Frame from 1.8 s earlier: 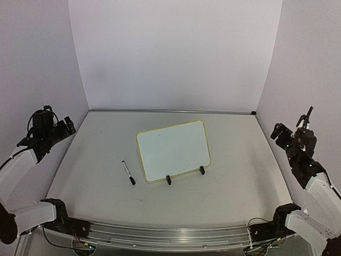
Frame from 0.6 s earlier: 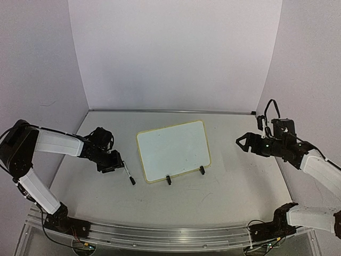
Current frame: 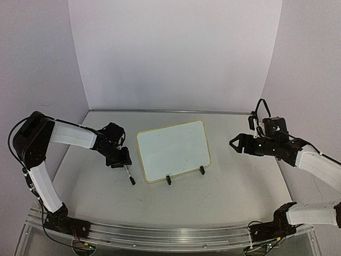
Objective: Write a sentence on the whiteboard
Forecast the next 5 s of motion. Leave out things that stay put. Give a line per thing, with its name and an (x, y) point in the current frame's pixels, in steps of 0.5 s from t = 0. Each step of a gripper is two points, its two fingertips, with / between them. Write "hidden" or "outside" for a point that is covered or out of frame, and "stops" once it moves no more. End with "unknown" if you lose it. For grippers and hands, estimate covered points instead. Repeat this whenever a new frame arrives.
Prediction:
white marker pen: (128, 171) (130, 172) (125, 173) (120, 176) (118, 163) (140, 168) (155, 173) (158, 173) (166, 156) (171, 147) (171, 150)
black marker cap: (132, 181) (132, 181) (126, 182) (117, 185) (113, 176) (129, 181) (140, 185) (142, 185) (151, 163) (151, 154) (151, 155)
left gripper: (122, 166)/(131, 163) (125, 167)/(134, 165) (123, 171)/(128, 171) (118, 175)/(123, 175) (117, 166)/(120, 163) (140, 171)/(142, 168) (155, 177)/(157, 173) (160, 177)/(161, 173) (158, 162)/(159, 159) (153, 156)/(153, 152) (152, 157)/(152, 153)
right gripper: (238, 152)/(230, 143) (238, 152)/(230, 143) (239, 151)/(231, 142) (239, 151)/(230, 141) (231, 145)/(219, 137) (194, 157)/(187, 151) (169, 166)/(165, 163) (166, 168)/(163, 165) (172, 153)/(171, 150) (179, 144)/(178, 142) (179, 146)/(178, 143)

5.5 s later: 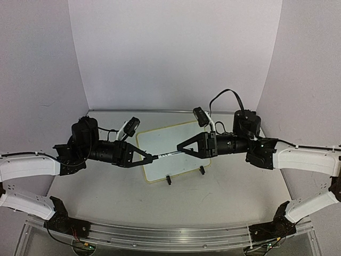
white marker pen: (170, 154) (170, 156) (170, 157) (176, 152) (193, 137) (202, 136) (200, 143) (197, 150) (194, 154) (185, 151) (173, 146)
black marker cap: (152, 158) (152, 159) (153, 160) (150, 159) (142, 154) (129, 178) (127, 189) (125, 195) (124, 199) stops
left gripper: (152, 160)/(152, 156) (153, 161)/(152, 157) (153, 162)/(153, 158) (150, 161)/(150, 157) (142, 157)/(141, 152) (130, 180)/(130, 177) (125, 191)/(132, 188) (123, 194)/(135, 190) (122, 177)/(136, 172) (125, 156)/(136, 152) (130, 142)/(137, 139)
right gripper: (178, 150)/(177, 146) (174, 154)/(173, 151) (170, 158)/(169, 156) (174, 155)/(174, 152) (192, 140)/(192, 136) (202, 138)/(202, 135) (199, 145)/(199, 142) (196, 152)/(196, 149) (193, 156)/(193, 153) (184, 153)/(184, 151) (171, 148)/(171, 145)

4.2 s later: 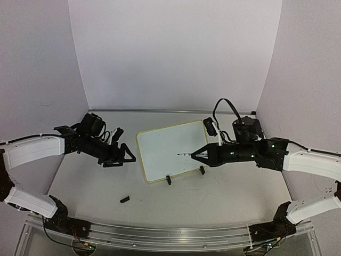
white marker pen: (192, 155) (180, 149) (168, 144) (157, 140) (153, 140) (150, 141) (150, 141) (150, 142) (152, 145) (154, 142) (154, 142)
left gripper: (123, 165)/(136, 160) (127, 151)/(137, 147) (132, 137)/(137, 134) (137, 139)/(139, 136) stops
right gripper: (191, 157)/(191, 154) (179, 151)/(179, 149) (166, 146)/(166, 143) (155, 142)/(155, 139) (152, 141)/(152, 139) (149, 142)/(149, 140) (149, 143)/(149, 140) (149, 144)/(149, 141) (151, 146)/(151, 144) (153, 143)/(153, 141) (153, 143)/(153, 141)

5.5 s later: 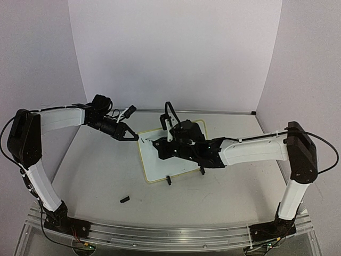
white marker pen: (153, 142) (153, 143) (152, 144) (152, 148) (154, 155) (155, 147) (155, 146) (154, 147) stops
right gripper: (152, 143)/(152, 141) (152, 144)/(152, 142) (151, 146)/(151, 143) (151, 150)/(151, 147) (153, 156)/(153, 154) (155, 149)/(155, 146) stops

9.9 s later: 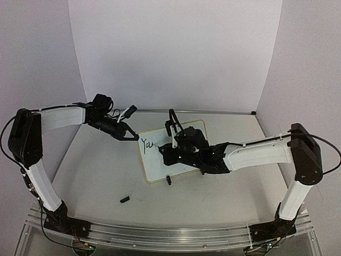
white marker pen: (159, 147) (164, 146) (161, 138) (161, 140) (161, 140) (163, 140) (165, 140) (164, 141) (165, 143) (168, 148) (167, 146)
right gripper: (158, 149)/(158, 146) (163, 148)/(163, 145) (160, 140)/(160, 137) (159, 142)/(159, 139) (160, 142)/(160, 139) (162, 142)/(162, 139) (164, 142)/(164, 139) (163, 142)/(163, 140) (164, 145)/(164, 142) (166, 150)/(166, 147) (166, 147)/(166, 145)

